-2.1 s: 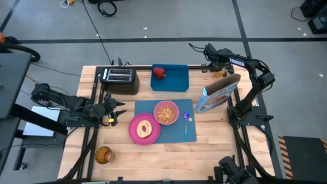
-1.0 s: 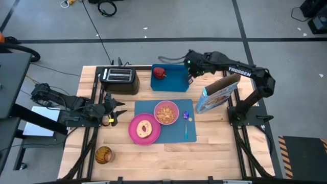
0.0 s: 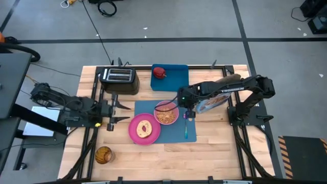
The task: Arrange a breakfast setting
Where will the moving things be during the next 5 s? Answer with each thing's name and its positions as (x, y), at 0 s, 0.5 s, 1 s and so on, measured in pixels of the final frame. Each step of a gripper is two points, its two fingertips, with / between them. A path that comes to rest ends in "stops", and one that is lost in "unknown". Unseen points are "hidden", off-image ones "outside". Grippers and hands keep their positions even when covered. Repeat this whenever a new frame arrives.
robot's left gripper: (131, 109)/(130, 117) (139, 111)/(138, 118) (141, 108)/(141, 115) (141, 107)/(141, 114) (141, 102)/(142, 109) (139, 98)/(140, 106) (138, 101)/(138, 108) (140, 106)/(140, 113) (140, 105)/(140, 112) (138, 103)/(138, 110) (135, 101)/(135, 109)
robot's right gripper: (184, 106)/(184, 105) (184, 107)/(184, 107) (184, 107)/(184, 106) (183, 108)/(183, 107) (183, 108)/(183, 104) (176, 97)/(177, 91) (183, 107)/(183, 101) (184, 109)/(184, 103) (184, 109)/(184, 104) (183, 109)/(183, 104) (169, 91)/(170, 86)

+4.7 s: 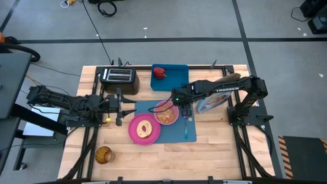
red apple: (159, 73) (159, 73) (159, 73) (159, 73) (159, 73) (155, 83) (150, 93) (147, 100) (147, 103) (146, 106) (146, 106)
robot's left gripper: (137, 103)/(137, 110) (132, 101)/(132, 108) (131, 102)/(131, 110) (131, 102)/(131, 110) (131, 102)/(131, 110) (131, 102)/(131, 110) (131, 101)/(131, 108) (129, 98)/(129, 106) stops
robot's right gripper: (182, 105)/(182, 100) (164, 86)/(167, 82) (165, 77)/(167, 74) (165, 78)/(167, 75) (164, 78)/(165, 77) (163, 76)/(164, 76) (159, 78)/(159, 78) (150, 95)/(150, 95) (152, 99)/(151, 99) (151, 101)/(151, 101) (150, 102)/(148, 100)

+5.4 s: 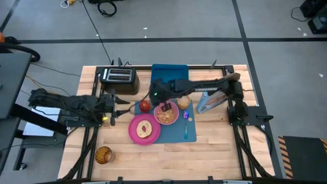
robot's left gripper: (130, 102)/(130, 109) (133, 103)/(135, 109) (139, 114)/(140, 121) (145, 114)/(145, 117) (145, 110)/(145, 113) (136, 105)/(136, 106) (123, 100)/(123, 100) (121, 99)/(121, 99) (123, 101)/(123, 101) (124, 102)/(124, 102) (125, 112)/(125, 112)
robot's right gripper: (155, 97)/(154, 94) (166, 100)/(166, 96) (174, 116)/(174, 113) (174, 123)/(174, 119) (171, 121)/(171, 117) (168, 123)/(168, 123) (190, 132)/(190, 131) (205, 129)/(205, 129) (206, 116)/(206, 116) stops

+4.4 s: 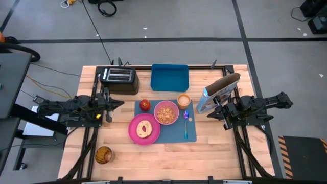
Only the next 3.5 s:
robot's left gripper: (124, 102)/(124, 102) (126, 110)/(126, 110) (126, 113)/(126, 113) stops

